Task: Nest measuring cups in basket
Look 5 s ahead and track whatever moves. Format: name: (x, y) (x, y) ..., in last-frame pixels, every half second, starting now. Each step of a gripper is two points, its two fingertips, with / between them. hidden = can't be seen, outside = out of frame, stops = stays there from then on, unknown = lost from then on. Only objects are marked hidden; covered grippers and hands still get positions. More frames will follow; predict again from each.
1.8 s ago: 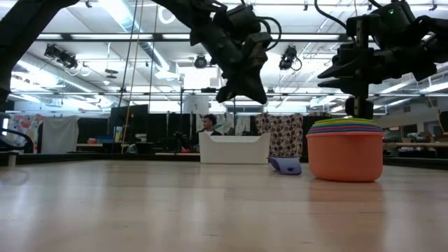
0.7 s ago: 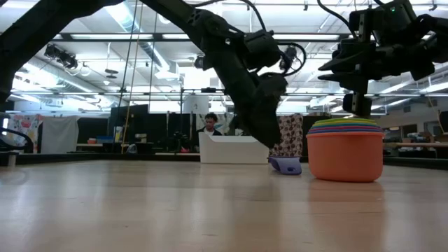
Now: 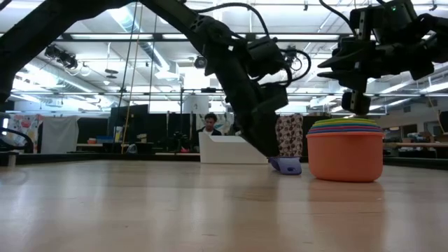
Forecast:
small purple measuring cup: (286, 165) (280, 165) (269, 143) (274, 80) (324, 46) (333, 60) (346, 80) (362, 96) (375, 98) (368, 106) (363, 110)
robot's left gripper: (273, 157)/(279, 156) (278, 172)/(285, 172) (268, 165)/(269, 165) (264, 83)/(264, 82) (313, 70)/(314, 69) (305, 83)/(306, 82) (308, 93)/(309, 92) (324, 123)/(325, 122) (342, 120)/(353, 113) (335, 125)/(338, 124) (322, 132)/(331, 127)
robot's right gripper: (318, 67)/(317, 74) (317, 64)/(316, 72) (322, 57)/(321, 64) (329, 53)/(328, 57) (332, 34)/(332, 35) (315, 45)/(315, 46) (322, 65)/(322, 65) stops

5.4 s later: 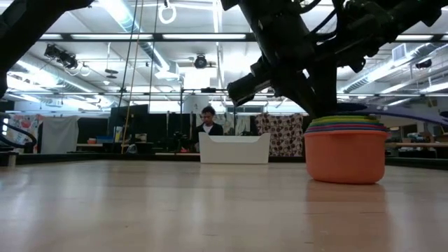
small purple measuring cup: (363, 113) (360, 115) (357, 118) (355, 115) (355, 105) (354, 106) (347, 113) (343, 111) (346, 115) (346, 115) hidden
stack of colourful measuring cups: (346, 150) (342, 150) (338, 150) (336, 150) (335, 150) (332, 150) stops
robot's left gripper: (332, 126)/(337, 123) (335, 114)/(337, 112) (316, 122)/(326, 117) (315, 122)/(325, 118) (317, 117)/(323, 114) (313, 116)/(321, 113) (304, 119)/(323, 110) (302, 105)/(322, 95) (283, 65)/(302, 56) outside outside
robot's right gripper: (324, 66)/(324, 67) (324, 66)/(324, 66) (324, 66)/(324, 66) (324, 66)/(324, 66) (324, 66)/(324, 66) (324, 66)/(324, 66) (324, 66)/(324, 66) (324, 66)/(324, 66) (327, 65)/(327, 65) (332, 93)/(332, 93) (315, 102)/(315, 103)

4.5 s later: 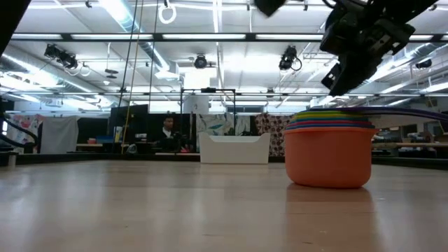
small purple measuring cup: (346, 115) hidden hidden hidden hidden hidden hidden (337, 122) stops
robot's left gripper: outside outside outside (447, 166)/outside (419, 162)/(439, 147) (411, 159)/(430, 145) outside outside outside outside outside
robot's right gripper: (332, 93)/(332, 93) (315, 102)/(315, 103) (320, 133)/(320, 134) (341, 146)/(340, 146) (366, 146)/(365, 146) (372, 140)/(371, 140) (369, 147)/(369, 148) (371, 131)/(361, 139) (363, 117)/(350, 133) (383, 118)/(380, 133) (374, 12)/(367, 43)

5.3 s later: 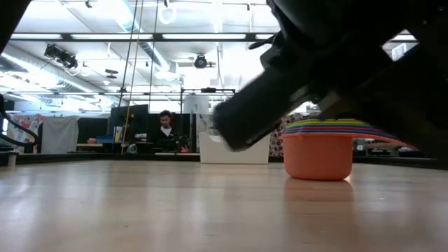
robot's left gripper: outside outside outside (407, 46)/(407, 43) outside outside outside (410, 120)/(426, 94) (384, 121)/(399, 97) (386, 136)/(398, 111) (380, 136)/(391, 111)
robot's right gripper: (365, 27)/(360, 56) outside outside outside outside outside outside outside outside outside outside

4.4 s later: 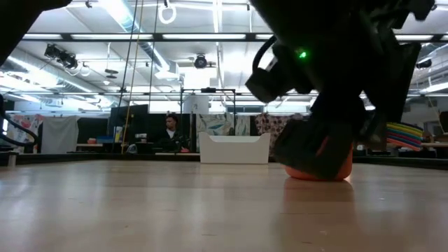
robot's left gripper: (384, 141)/(396, 116) (380, 137)/(392, 112) (381, 134)/(394, 110) (387, 129)/(400, 104) (386, 129)/(401, 104) (386, 129)/(401, 104) (386, 129)/(400, 104) (386, 135)/(400, 110) (384, 137)/(398, 114) (387, 131)/(402, 107) (388, 141)/(404, 117)
robot's right gripper: outside outside outside outside/(368, 26) (348, 28)/(341, 53) (353, 76)/(347, 98) (356, 122)/(355, 142) (377, 134)/(374, 159) (394, 119)/(386, 150) (404, 98)/(396, 134) (388, 101)/(383, 134)

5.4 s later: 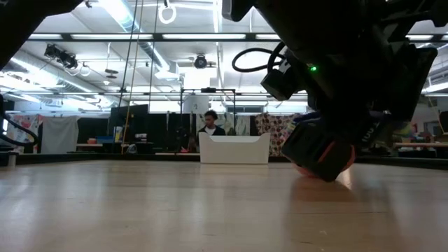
stack of colourful measuring cups: (332, 143) (321, 146) stops
robot's left gripper: (389, 141)/(405, 117) (389, 141)/(405, 117) (376, 149)/(395, 127) (377, 136)/(397, 112) (360, 135)/(379, 114) (381, 134)/(401, 115) (394, 140)/(417, 120) outside outside (349, 183)/(372, 161) (356, 176)/(379, 161)
robot's right gripper: (390, 85)/(387, 120) (370, 118)/(367, 147) (371, 119)/(367, 147) (371, 119)/(367, 147) (371, 119)/(367, 147) (369, 118)/(365, 147) (368, 118)/(364, 147) stops

